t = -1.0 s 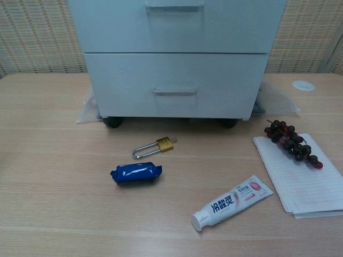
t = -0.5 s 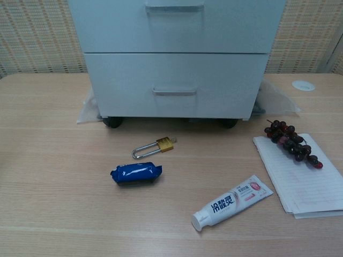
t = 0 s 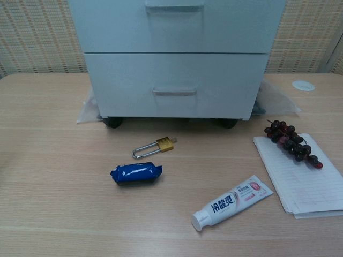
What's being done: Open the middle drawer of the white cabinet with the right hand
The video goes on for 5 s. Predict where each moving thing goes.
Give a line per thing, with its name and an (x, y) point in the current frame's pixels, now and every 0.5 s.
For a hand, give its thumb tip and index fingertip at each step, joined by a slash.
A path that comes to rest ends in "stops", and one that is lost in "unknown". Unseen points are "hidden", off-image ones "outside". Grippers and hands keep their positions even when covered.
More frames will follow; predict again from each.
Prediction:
white middle drawer: (176, 19) (176, 19) (176, 19) (176, 19) (176, 19) (176, 21) (176, 25) (175, 29) (175, 34) (175, 39) (175, 39)
black robot hand: outside (326, 67)/(287, 31) (262, 30)/(232, 0) (226, 19)/(195, 2) (213, 20)/(184, 5) (214, 26)/(185, 8) (217, 31)/(185, 13) (219, 37)/(185, 18) (222, 43)/(185, 23) (223, 48)/(184, 28) outside

